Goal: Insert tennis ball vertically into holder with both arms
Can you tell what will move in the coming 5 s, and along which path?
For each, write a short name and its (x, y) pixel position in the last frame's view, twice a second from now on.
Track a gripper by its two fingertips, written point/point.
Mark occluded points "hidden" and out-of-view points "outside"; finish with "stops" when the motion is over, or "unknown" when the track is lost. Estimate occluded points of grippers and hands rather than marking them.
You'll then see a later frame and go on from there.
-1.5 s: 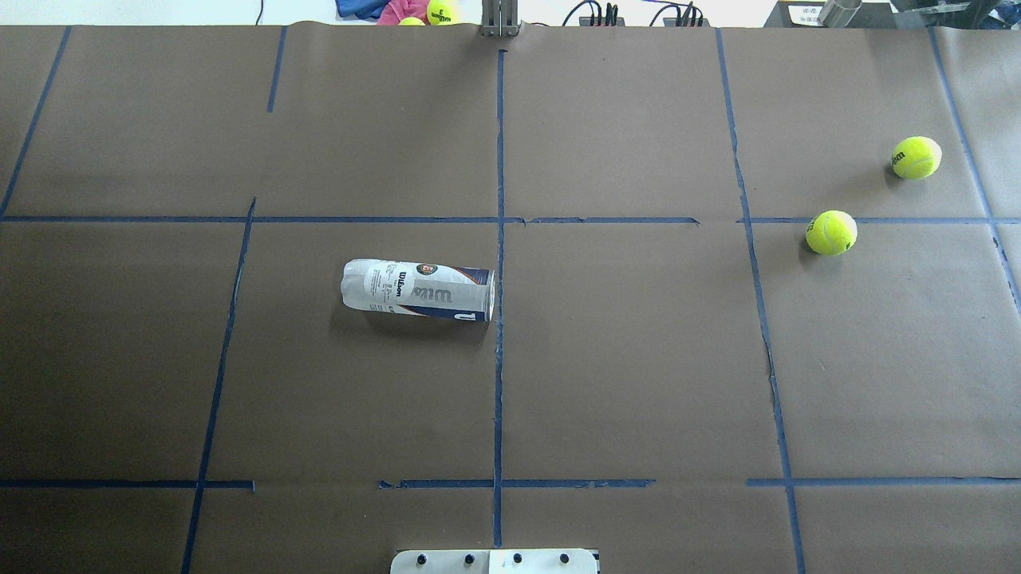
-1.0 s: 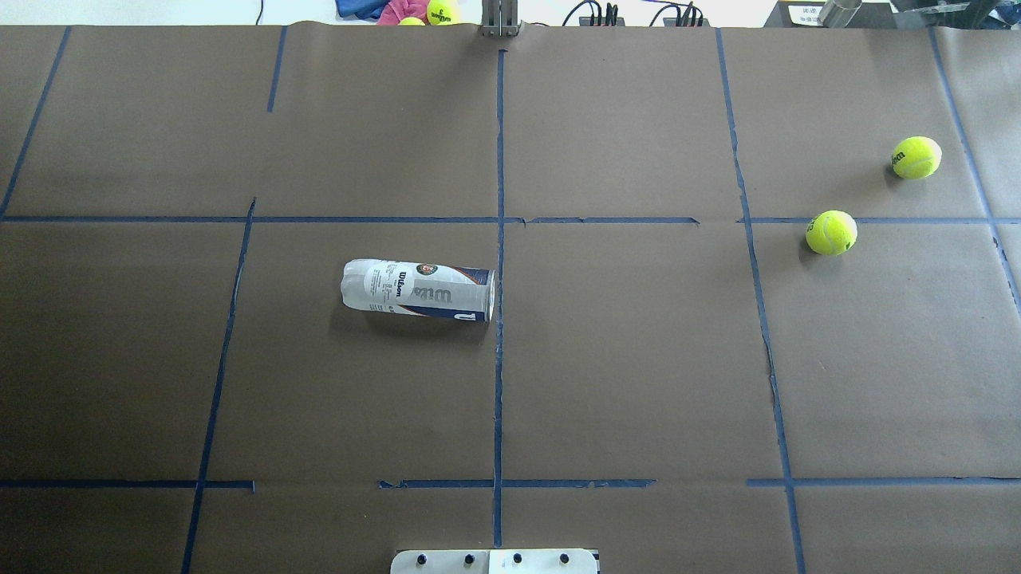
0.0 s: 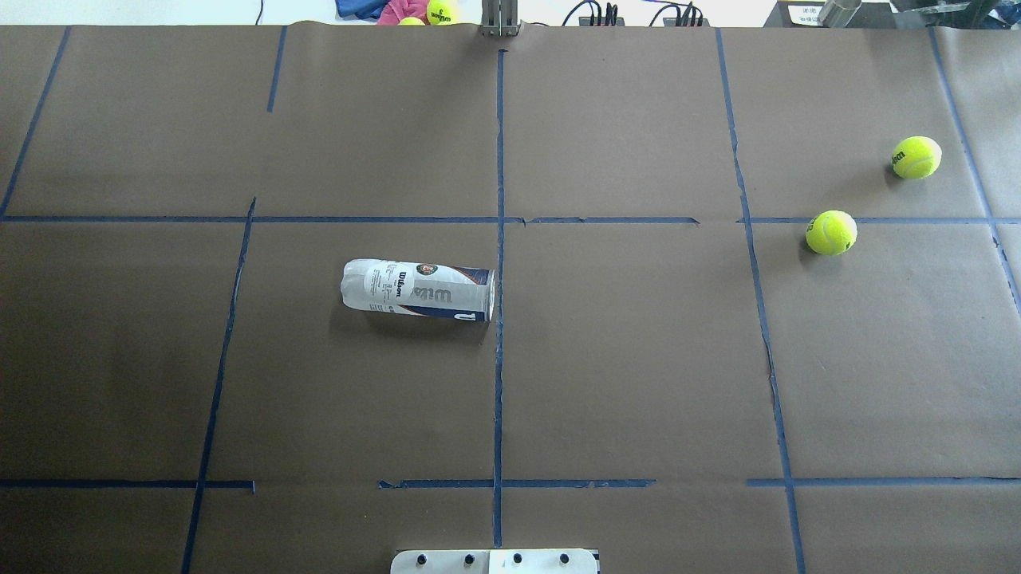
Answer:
robot's left gripper: outside/(14, 141) (191, 107)/(224, 149) (369, 152)/(397, 203) (450, 190)/(468, 253) (457, 224)/(451, 291) (462, 251)/(454, 315) (475, 251)/(471, 313) (469, 259)/(468, 318) (473, 260)/(473, 317) (472, 263)/(472, 319) (469, 272)/(470, 317)

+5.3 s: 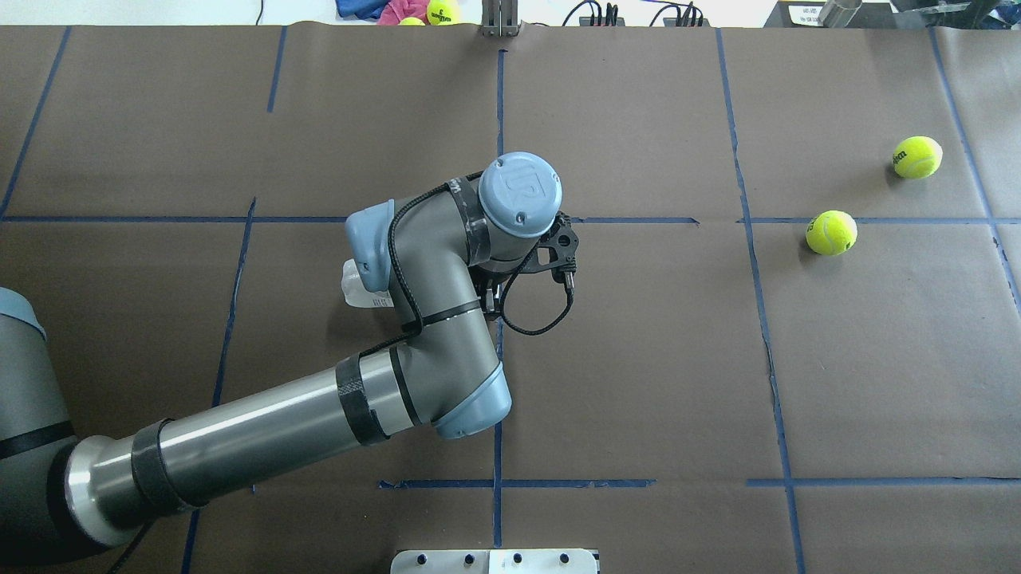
clear Wilson tennis ball can: (421, 281) (469, 225) (500, 203) (509, 204) (494, 221) (497, 248) (496, 260) stops
robot's left gripper: (473, 261)/(475, 306) (506, 199)/(514, 249) (546, 159)/(561, 211) (527, 163)/(542, 217) (498, 182)/(512, 235) (495, 213)/(515, 262) (490, 223)/(515, 273) stops
robot's right gripper: outside outside outside outside outside outside outside outside (916, 182)/(969, 166) (827, 200)/(878, 184) (810, 225)/(860, 207)

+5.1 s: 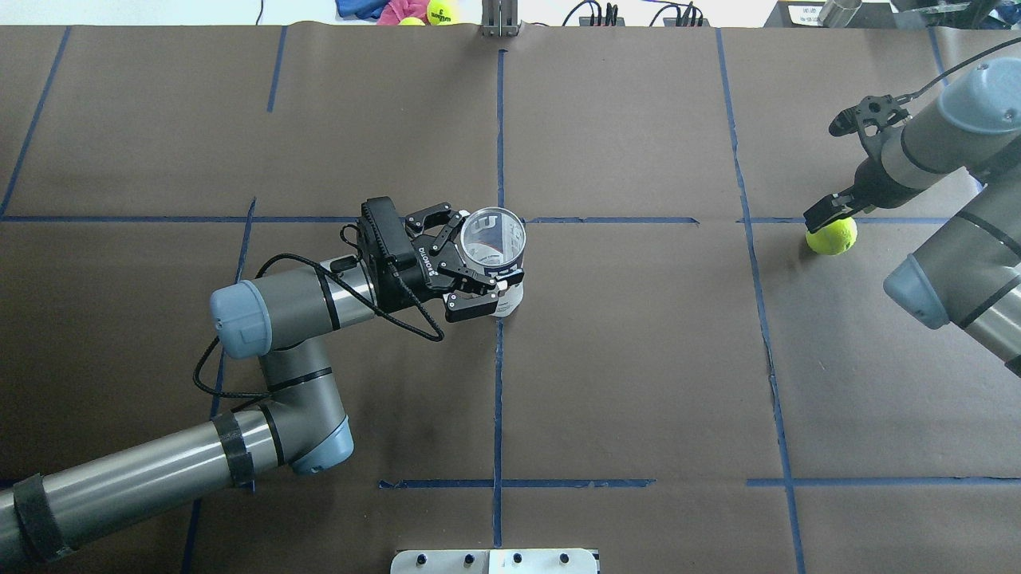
yellow tennis ball: (831, 233) (831, 233) (824, 227) (745, 177) (641, 192) (578, 204) (519, 215) (493, 221) (496, 255) (498, 277) (498, 286)
robot's right gripper: (808, 229)/(858, 211) (803, 245)/(845, 228) (775, 218)/(811, 206) (692, 181)/(737, 177) (566, 203)/(618, 208) (496, 221)/(552, 227) (464, 217)/(519, 222) (466, 221)/(519, 225) (454, 219)/(529, 224) (460, 217)/(536, 221) (573, 165)/(645, 159)

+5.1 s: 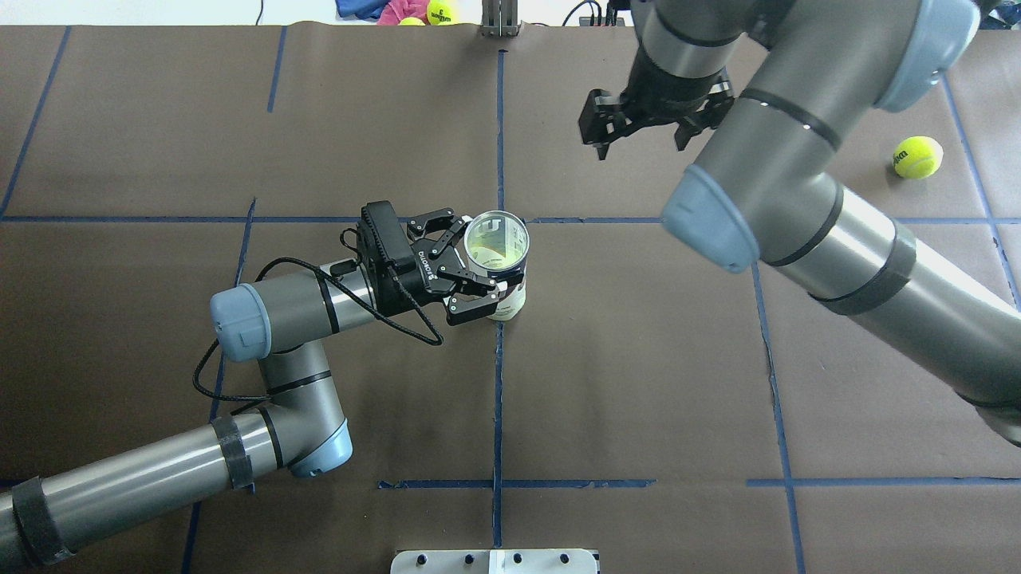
yellow tennis ball: (916, 158) (916, 158) (916, 158) (916, 158) (916, 158) (914, 155) (905, 143) (862, 115) (781, 112) (707, 143) (598, 183)
robot's right gripper: (601, 155)/(672, 146) (772, 116)/(834, 92) (881, 107)/(930, 79) (904, 135)/(946, 107) (899, 165)/(940, 135) (900, 183)/(941, 151) (892, 170)/(922, 148) (838, 137)/(871, 121) (752, 126)/(791, 119) (645, 168)/(694, 169) (536, 205)/(589, 213)

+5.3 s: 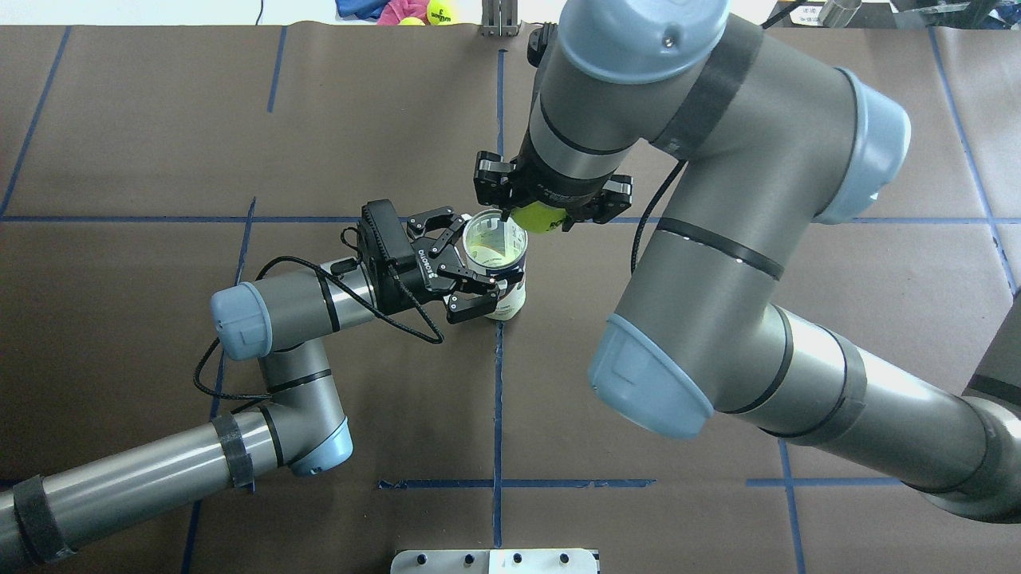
yellow tennis ball: (538, 204) (498, 216) (484, 234) (495, 260) stops
robot's left gripper: (495, 225)/(521, 275) (495, 226)/(521, 276) (495, 227)/(521, 276) (494, 227)/(520, 276) (493, 218)/(520, 269) (497, 193)/(527, 250) (467, 136)/(501, 190) (410, 78)/(451, 123) (315, 34)/(360, 72) (185, 30)/(236, 54) (42, 75)/(95, 92)
robot's right gripper: (502, 214)/(556, 223) (470, 225)/(523, 233) (444, 223)/(509, 232) (439, 220)/(518, 228) (514, 185)/(591, 185) (658, 141)/(729, 128) (784, 118)/(850, 95) (924, 102)/(981, 77) outside outside outside

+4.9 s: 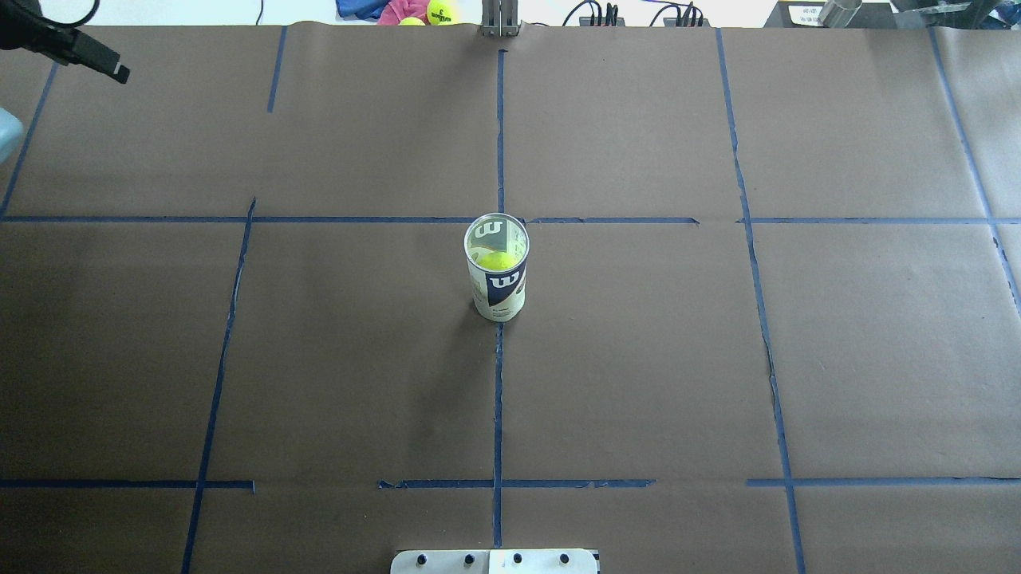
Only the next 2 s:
robot's left gripper: (64, 66)/(116, 83) outside outside outside outside

